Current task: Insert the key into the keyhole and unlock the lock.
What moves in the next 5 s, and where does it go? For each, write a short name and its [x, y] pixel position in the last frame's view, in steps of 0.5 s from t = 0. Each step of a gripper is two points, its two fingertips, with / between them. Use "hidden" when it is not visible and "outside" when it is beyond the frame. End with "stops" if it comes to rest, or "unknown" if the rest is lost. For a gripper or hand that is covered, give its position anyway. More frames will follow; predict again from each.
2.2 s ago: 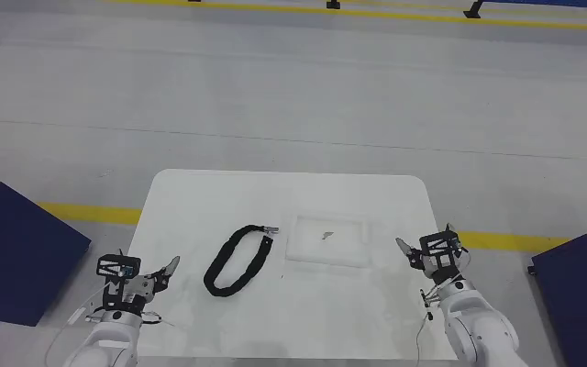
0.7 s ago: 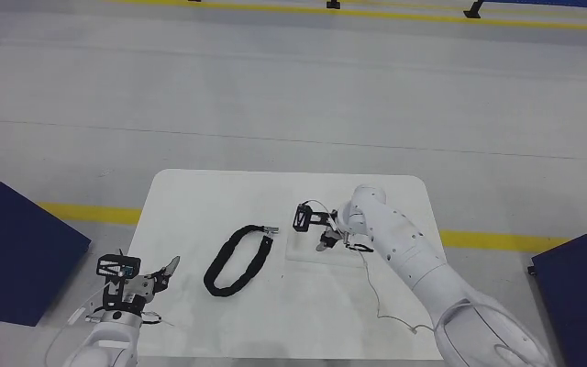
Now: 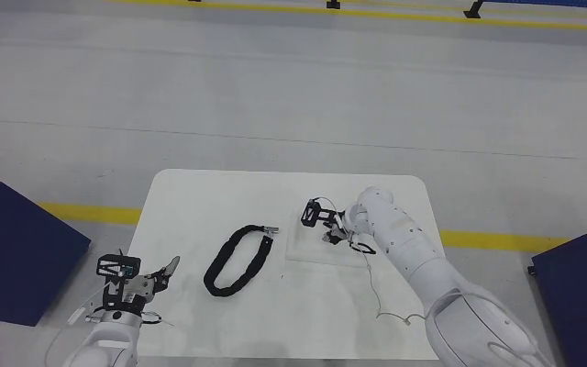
small metal key: [327, 236] [330, 230] [332, 224] [347, 236] [369, 254] [367, 259] stops
robot's left gripper: [122, 249]/[182, 257] [122, 249]/[182, 257] [122, 249]/[182, 257] [122, 249]/[182, 257] [122, 249]/[182, 257] [165, 207]/[212, 236] [216, 195]/[244, 231] [230, 210]/[254, 239] [242, 222]/[253, 235] [247, 230]/[251, 235] [249, 224]/[252, 228]
robot's right gripper: [322, 244]/[328, 227] [325, 231]/[325, 231] [327, 222]/[327, 222] [349, 239]/[349, 239] [371, 252]/[371, 252] stops

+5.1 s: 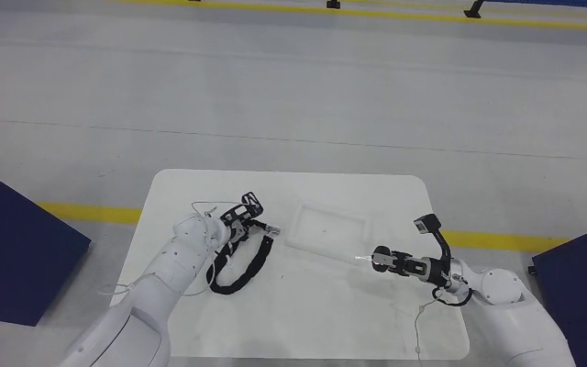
black chain lock: [242, 258] [241, 257] [240, 259] [239, 260] [239, 260] [240, 259] [240, 259] [244, 251] [247, 243] [257, 251] [254, 247]
robot's left gripper: [250, 221]/[253, 226] [250, 223]/[252, 227] [244, 223]/[251, 235] [237, 211]/[260, 242] [242, 225]/[251, 235] [242, 224]/[253, 237] [245, 228]/[247, 231] [250, 214]/[250, 216] [254, 210]/[254, 211] [258, 222]/[258, 223] [255, 225]/[256, 226]

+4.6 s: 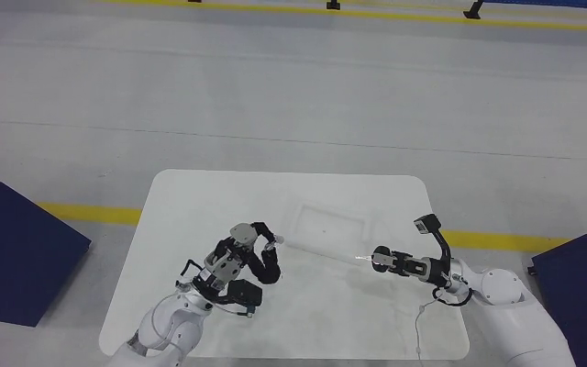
small metal key: [367, 259] [367, 259] [364, 260] [361, 261] [359, 261] [347, 261] [335, 261] [325, 262] [317, 262] [310, 259] [305, 256]
black chain lock: [260, 253] [252, 246] [256, 253] [260, 259] [263, 266] stops
robot's left gripper: [257, 225]/[258, 226] [255, 228]/[257, 229] [258, 237]/[260, 238] [262, 239]/[264, 240] [256, 238]/[257, 239] [262, 238]/[263, 238] [251, 235]/[253, 235] [253, 241]/[254, 241] stops
robot's right gripper: [371, 255]/[371, 255] [371, 255]/[371, 255] [371, 255]/[371, 255] [371, 255]/[371, 255] [362, 259]/[362, 259] [350, 256]/[350, 255] [346, 254]/[346, 254] [327, 260]/[327, 260] [324, 261]/[324, 261] [313, 254]/[313, 254] [310, 251]/[310, 251]

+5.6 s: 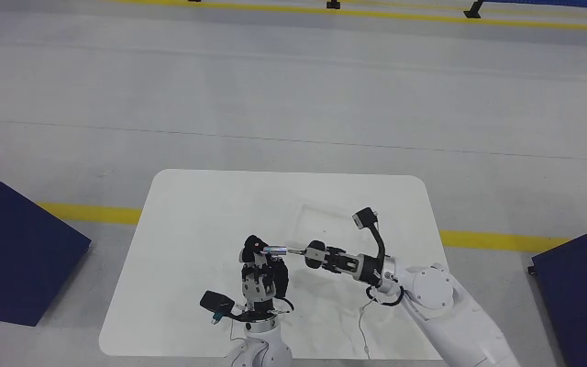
small metal key: [300, 251] [298, 252] [297, 252] [296, 253] [296, 253] [296, 252] [298, 249] [308, 250] [316, 258] [314, 261] [310, 259]
robot's right gripper: [304, 249]/[304, 249] [302, 251]/[302, 251] [301, 250]/[301, 250] [300, 251]/[300, 251] [300, 252]/[300, 252] [299, 250]/[299, 250] [300, 248]/[300, 248] [310, 249]/[310, 249] [320, 261]/[320, 261] [316, 261]/[316, 261] [311, 260]/[311, 260]

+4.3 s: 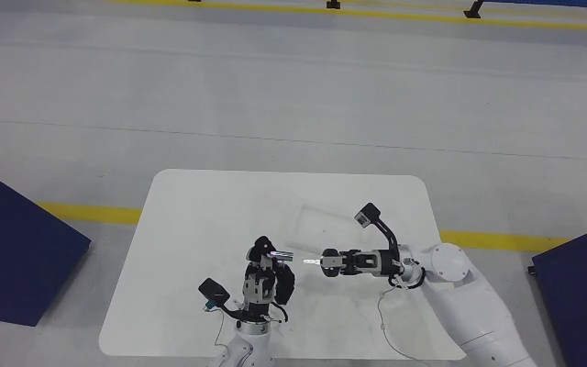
small metal key: [316, 261] [312, 260] [308, 258] [304, 257] [302, 258] [299, 259] [297, 259] [295, 257] stops
robot's right gripper: [319, 260]/[319, 261] [314, 261]/[314, 261] [308, 257]/[308, 257] [307, 255]/[307, 255] [305, 255]/[305, 256] [302, 255]/[302, 255] [300, 255]/[300, 256] [298, 253]/[298, 253] [295, 254]/[295, 254] [291, 256]/[291, 256] [307, 250]/[299, 260]

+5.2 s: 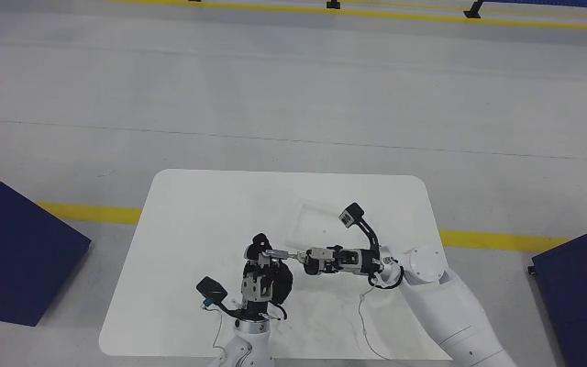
robot's right gripper: [313, 250]/[304, 260] [302, 256]/[300, 259] [294, 258]/[294, 258] [294, 259]/[294, 259] [297, 262]/[297, 262] [297, 262]/[297, 263] [298, 264]/[298, 264] [298, 262]/[298, 263] [298, 260]/[298, 260] [303, 258]/[303, 259] [302, 257]/[302, 257]

